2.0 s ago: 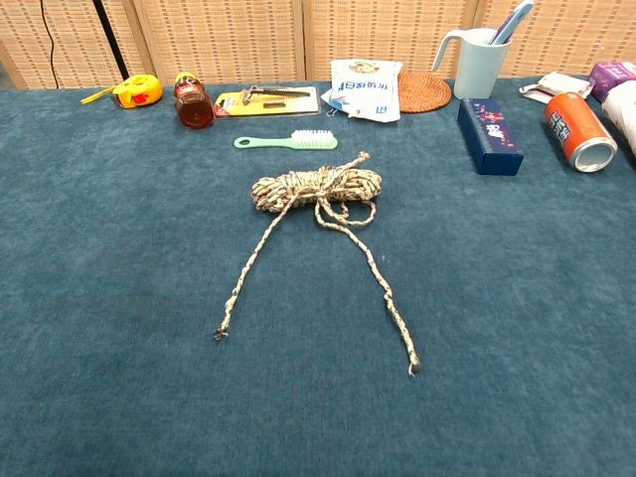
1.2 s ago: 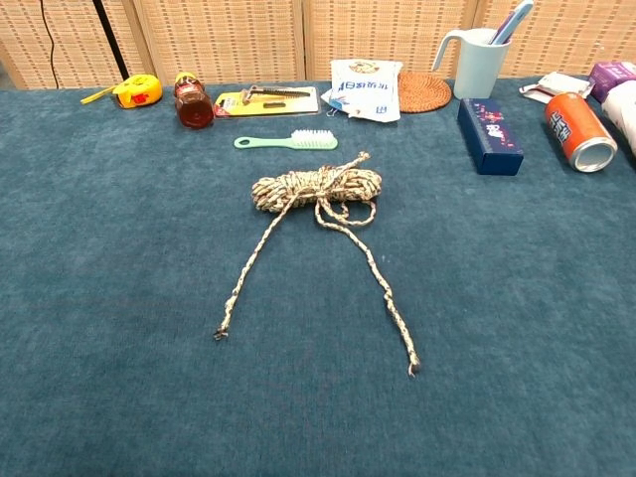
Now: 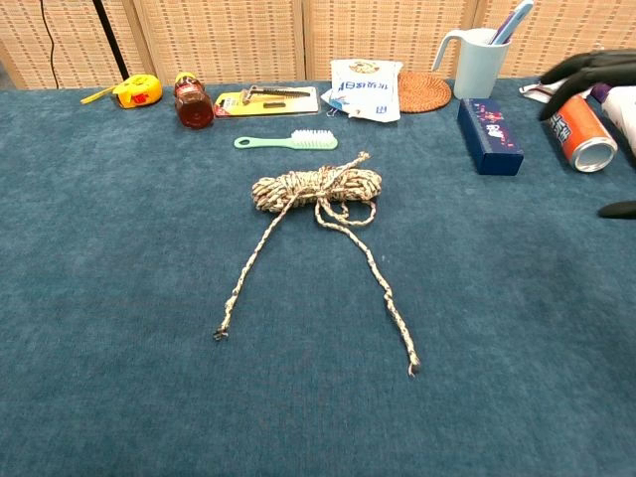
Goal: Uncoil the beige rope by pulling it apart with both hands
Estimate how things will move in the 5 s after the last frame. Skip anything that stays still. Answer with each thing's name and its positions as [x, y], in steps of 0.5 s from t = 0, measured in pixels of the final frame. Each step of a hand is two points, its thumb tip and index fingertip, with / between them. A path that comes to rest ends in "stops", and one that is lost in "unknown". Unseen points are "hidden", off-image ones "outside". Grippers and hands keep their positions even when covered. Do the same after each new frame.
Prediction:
right hand: [600, 213]/[543, 117] [511, 261]/[439, 156] [450, 293]/[375, 181] [402, 312]/[328, 199] [377, 316]/[306, 206] [385, 307]/[316, 202] [411, 286]/[347, 188] [470, 258]/[410, 166] [520, 241]/[462, 146] [508, 259]/[448, 163] [490, 268]/[431, 175]

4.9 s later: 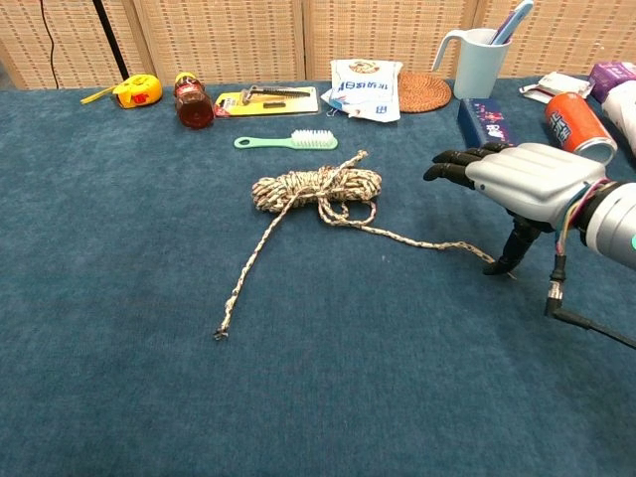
right hand: [486, 271]/[426, 177] [507, 252]/[452, 167] [540, 229]/[487, 159] [504, 231]/[475, 188] [463, 236]/[448, 209] [434, 237]/[423, 215] [430, 242]/[418, 217] [432, 248]/[422, 225] [435, 247]/[428, 229] [436, 244]/[433, 234] [437, 244]/[434, 236]

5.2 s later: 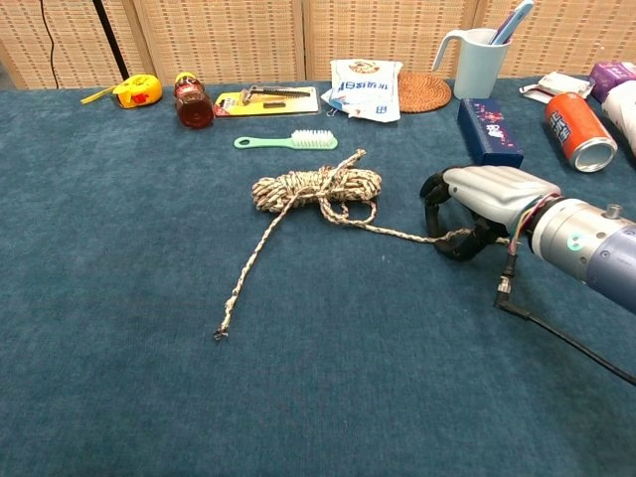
left hand: outside outside outside outside [67, 214]/[100, 193] [148, 264]/[169, 253] [184, 274]/[204, 266] [198, 272]/[221, 264] [209, 275]/[241, 266] [228, 279]/[257, 269] [241, 282]/[263, 276]
right hand: [437, 244]/[434, 236] [437, 245]/[435, 237] [443, 233]/[441, 225] [454, 222]/[452, 214] [466, 219]/[464, 211] [473, 223]/[471, 215] [479, 226]/[477, 218] [481, 224]/[480, 217] [482, 223]/[481, 216] [488, 222]/[487, 215] [491, 222]/[490, 215]

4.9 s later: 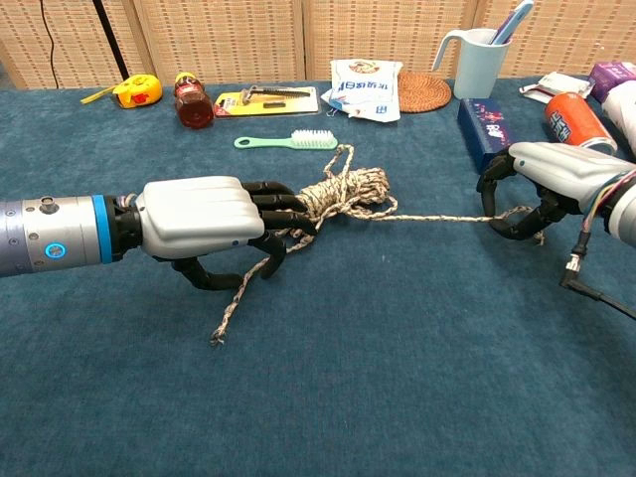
beige rope: [334, 201] [334, 201] [334, 201] [334, 201] [333, 201] [326, 201] [300, 200] [272, 200] [265, 207] [257, 204] [255, 204]
left hand: [240, 281]/[264, 275] [242, 283]/[257, 278] [241, 283]/[249, 279] [238, 280]/[244, 276] [236, 274]/[242, 270] [202, 239]/[208, 234] [136, 180]/[143, 172] [97, 153]/[104, 144] outside outside [8, 76]/[13, 67]
right hand: [491, 222]/[490, 215] [491, 222]/[490, 215] [490, 224]/[489, 217] [490, 224]/[488, 217] [491, 221]/[489, 215] [501, 202]/[499, 194] [528, 166]/[527, 158] [551, 149]/[550, 141] outside outside [621, 97]/[619, 88]

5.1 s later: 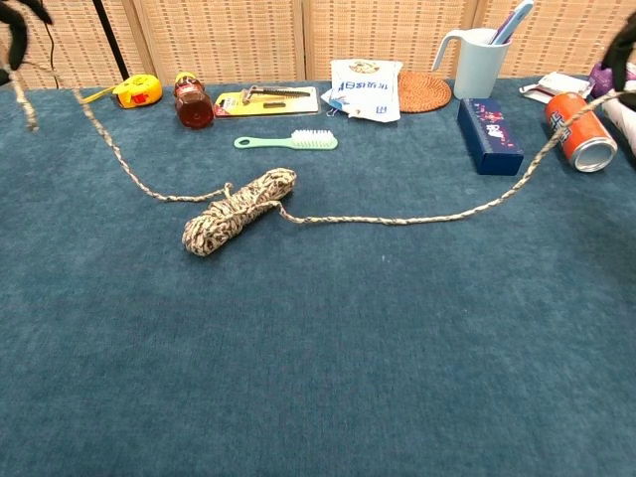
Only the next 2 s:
left hand: [8, 76]/[13, 67] [145, 82]/[151, 74] [150, 122]/[215, 15] outside outside
right hand: [621, 97]/[619, 88] [501, 90]/[499, 81] [470, 110]/[447, 34] [597, 105]/[603, 22] outside

